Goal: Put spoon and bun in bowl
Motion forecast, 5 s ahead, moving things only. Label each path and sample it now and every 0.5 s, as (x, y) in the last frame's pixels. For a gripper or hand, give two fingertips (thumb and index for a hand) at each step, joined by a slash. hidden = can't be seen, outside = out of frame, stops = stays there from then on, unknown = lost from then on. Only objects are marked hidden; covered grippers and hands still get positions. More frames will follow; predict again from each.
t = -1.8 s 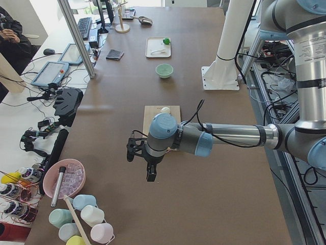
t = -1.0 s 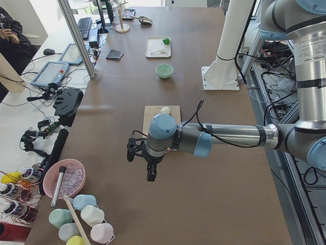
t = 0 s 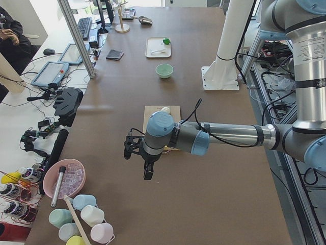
white bun: (166, 111) hidden hidden hidden (166, 111) (166, 111) (166, 111) (166, 111) (166, 109) (165, 97) (162, 81)
left gripper: (147, 179)/(148, 176) (142, 169)/(143, 166) (138, 154)/(139, 151) (135, 128)/(137, 126) (138, 111)/(140, 109) (153, 108)/(155, 107) (157, 111)/(159, 109) (161, 114)/(163, 111) (162, 111)/(164, 109) (161, 99)/(163, 97) (158, 82)/(160, 81)
right gripper: outside outside outside outside (155, 19)/(155, 17) (155, 27)/(155, 26) (154, 30)/(154, 28) (154, 32)/(154, 30) (154, 33)/(154, 31) (153, 35)/(153, 33) (151, 37)/(151, 36)
human hand on the right: (8, 31)/(3, 31) (9, 32)/(4, 32) (10, 33)/(6, 33) (10, 34)/(6, 35) stops

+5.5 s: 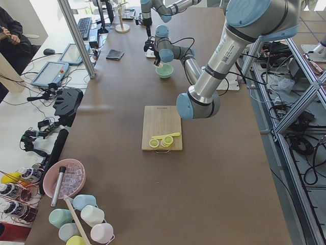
white bun: (159, 65) (162, 67) (164, 70) (166, 72) (167, 72) (167, 72) (167, 72) (167, 72) (167, 72) hidden hidden
left gripper: (155, 65)/(158, 65) (155, 66)/(157, 65) (154, 67)/(156, 66) (154, 68)/(155, 67) (153, 69)/(154, 67) (151, 69)/(153, 68) (147, 72)/(148, 71) (142, 74)/(143, 75) (137, 77)/(139, 78) (124, 88)/(127, 89) (118, 93)/(121, 95)
right gripper: (150, 40)/(150, 38) (152, 42)/(152, 41) (153, 45)/(153, 43) (155, 48)/(155, 46) (156, 50)/(156, 48) (156, 52)/(156, 50) (153, 49)/(153, 48) (149, 47)/(149, 45) (146, 44)/(146, 43) (149, 56)/(149, 54) (150, 55)/(151, 54)

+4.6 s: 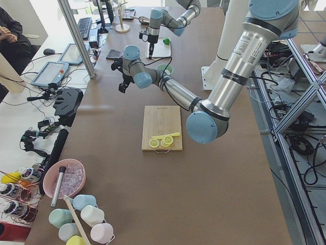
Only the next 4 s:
left gripper: (120, 91)/(124, 92) (117, 94)/(120, 95) (113, 97)/(117, 99) (110, 105)/(114, 106) (111, 132)/(114, 131) (113, 159)/(114, 157) (120, 164)/(122, 161) (129, 168)/(129, 165) (133, 170)/(134, 167)
right gripper: (150, 59)/(150, 58) (150, 54)/(151, 52) (150, 49)/(151, 47) (151, 41)/(151, 40) (150, 25)/(151, 24) (150, 9)/(150, 8) outside outside outside

